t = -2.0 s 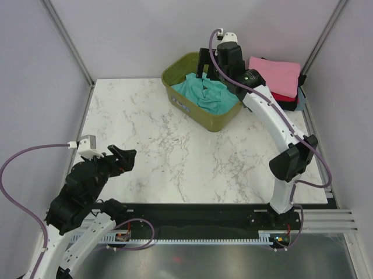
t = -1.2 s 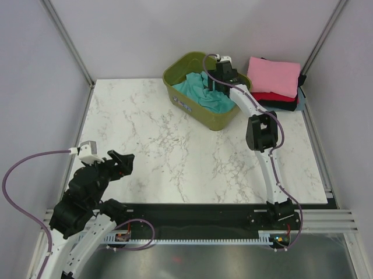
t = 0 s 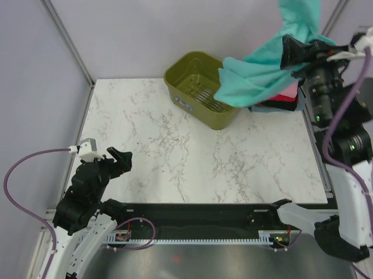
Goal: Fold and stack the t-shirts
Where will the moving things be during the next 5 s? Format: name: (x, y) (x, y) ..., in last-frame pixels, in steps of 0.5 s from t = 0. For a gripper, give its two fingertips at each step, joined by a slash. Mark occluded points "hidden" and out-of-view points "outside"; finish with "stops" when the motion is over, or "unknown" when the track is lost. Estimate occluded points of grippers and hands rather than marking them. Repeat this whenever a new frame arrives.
teal t-shirt: (274, 64) (253, 167) (253, 167) (253, 167) (253, 167) (253, 167) (253, 167) (253, 167) (253, 167) (253, 167) (249, 167)
olive green plastic basket: (208, 90) (208, 90) (208, 90) (175, 112) (148, 152) (131, 156) (131, 156) (125, 154) (85, 149) (69, 155) (72, 155)
robot's left gripper: (113, 158)/(130, 152) (113, 158)/(130, 152) (113, 158)/(129, 152) (112, 158)/(128, 152) (114, 156)/(130, 151) (128, 145)/(142, 145) (168, 150)/(182, 152) (174, 161)/(190, 162) (132, 153)/(148, 148) (114, 152)/(130, 143) (120, 151)/(135, 143)
robot's right gripper: (279, 36)/(300, 36) (242, 104)/(264, 104) (224, 102)/(243, 105) (213, 101)/(215, 101) (163, 119)/(170, 114) (136, 108)/(152, 98) (235, 64)/(258, 67) (233, 106)/(254, 109) (231, 115)/(252, 117) (244, 134)/(264, 140) (237, 173)/(240, 174)

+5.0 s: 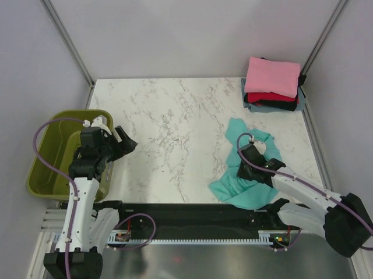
teal t-shirt: (249, 167) (205, 161) (195, 157) (195, 157) (195, 157) (195, 154) (194, 93) (214, 138) (221, 163) (218, 167) (219, 166)
robot's left gripper: (120, 151)/(135, 143) (126, 150)/(142, 145) (138, 150)/(154, 147) (137, 149)/(153, 146) (142, 147)/(159, 144) (155, 143)/(155, 143) (120, 93)/(120, 93) (127, 134)/(140, 130) (166, 127)/(179, 127) (207, 139)/(218, 142) (218, 141)/(218, 141)
robot's right gripper: (237, 173)/(240, 174) (184, 132)/(202, 134) (231, 120)/(245, 125) (229, 127)/(234, 129) (229, 129)/(229, 129) (228, 126)/(228, 126) (275, 72)/(275, 72) (274, 94)/(274, 94) (260, 139)/(260, 139) (258, 142)/(258, 142) (258, 143)/(258, 143)

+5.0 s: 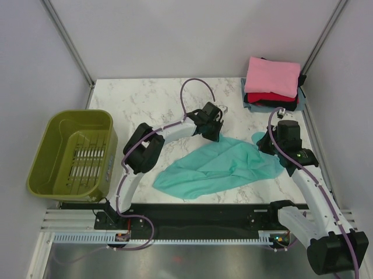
teal t-shirt: (219, 166) (207, 130) (228, 149) (249, 171) (290, 132) (271, 176) (267, 184) stops
robot's left gripper: (218, 141)/(218, 141) (202, 107)/(202, 107) (168, 128)/(176, 130) (174, 149)/(183, 152) (185, 146)/(194, 150) (194, 153)/(202, 157) (221, 170)/(227, 175) (246, 175)/(251, 179) (237, 167)/(244, 172) (237, 165)/(244, 171) (244, 167)/(247, 172)
robot's right gripper: (258, 143)/(258, 143) (268, 126)/(268, 126) (286, 125)/(286, 125) (278, 138)/(278, 138) outside (312, 125)/(312, 125) (316, 128)/(316, 128) (315, 128)/(315, 128) (315, 129)/(315, 129) stops

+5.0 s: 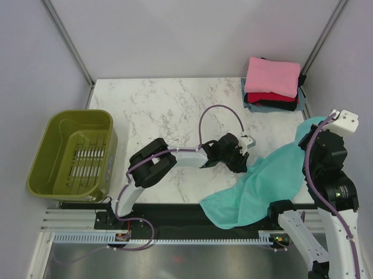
teal t-shirt: (267, 184) (264, 174) (263, 154) (245, 148) (208, 152) (198, 158) (198, 158) (199, 155) (195, 137) stops
robot's left gripper: (245, 168)/(247, 171) (223, 135)/(223, 135) (128, 101)/(128, 101) (120, 106)/(120, 106) (145, 104)/(145, 104) (135, 96)/(149, 98) (153, 124)/(164, 123) (160, 118)/(170, 117) (159, 103)/(169, 101) (142, 103)/(154, 100) (129, 170)/(140, 166)
robot's right gripper: (312, 128)/(312, 128) (307, 125)/(307, 125) (344, 113)/(344, 113) (363, 101)/(363, 101) (241, 84)/(246, 84) (227, 81)/(245, 82) (225, 120)/(242, 122) (221, 112)/(237, 113) (217, 97)/(232, 99) (214, 94)/(231, 96) (216, 136)/(232, 137)

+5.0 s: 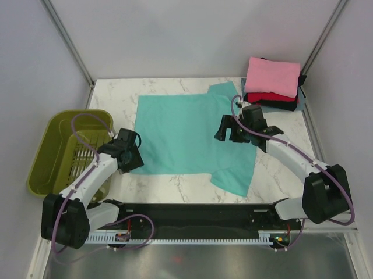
teal t-shirt: (195, 137) (195, 137) (195, 137) (195, 137) (195, 137) (195, 136) (196, 136) (195, 130) (194, 125) stops
robot's left gripper: (129, 170)/(140, 166) (130, 171)/(138, 166) (133, 168)/(140, 164) (137, 166)/(137, 166) (137, 159)/(137, 159) (139, 159)/(139, 159) (138, 159)/(138, 159) (136, 151)/(136, 151) (132, 141)/(132, 141) (134, 137)/(134, 137) (133, 132)/(133, 132)
robot's right gripper: (216, 136)/(232, 137) (215, 143)/(231, 143) (218, 152)/(234, 152) (230, 166)/(246, 170) (235, 182)/(249, 189) (234, 192)/(243, 197) (240, 191)/(240, 191) (237, 159)/(237, 159) (244, 133)/(244, 133) (239, 124)/(239, 124) (238, 120)/(238, 120)

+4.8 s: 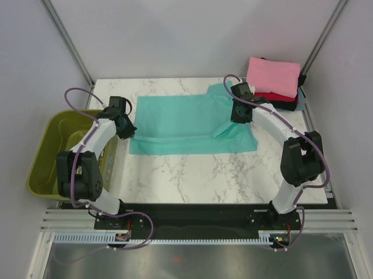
teal t-shirt: (195, 123) (194, 122) (194, 121) (194, 121) (194, 121) (195, 122) (195, 122) (198, 125) (202, 128) stops
robot's left gripper: (132, 136)/(132, 136) (131, 128)/(137, 125) (126, 115)/(135, 109) (141, 149)/(150, 145) (136, 150)/(144, 145) (129, 154)/(137, 148) (128, 148)/(136, 143) (133, 144)/(136, 142) (133, 159)/(140, 153) (138, 165)/(146, 159) (138, 161)/(146, 155)
robot's right gripper: (237, 121)/(237, 121) (232, 105)/(243, 108) (239, 122)/(253, 125) (246, 149)/(256, 155) (249, 144)/(256, 149) (253, 148)/(253, 148) (252, 149)/(252, 149) (255, 150)/(255, 150) (261, 158)/(261, 158) (261, 160)/(261, 160) (259, 161)/(259, 161)

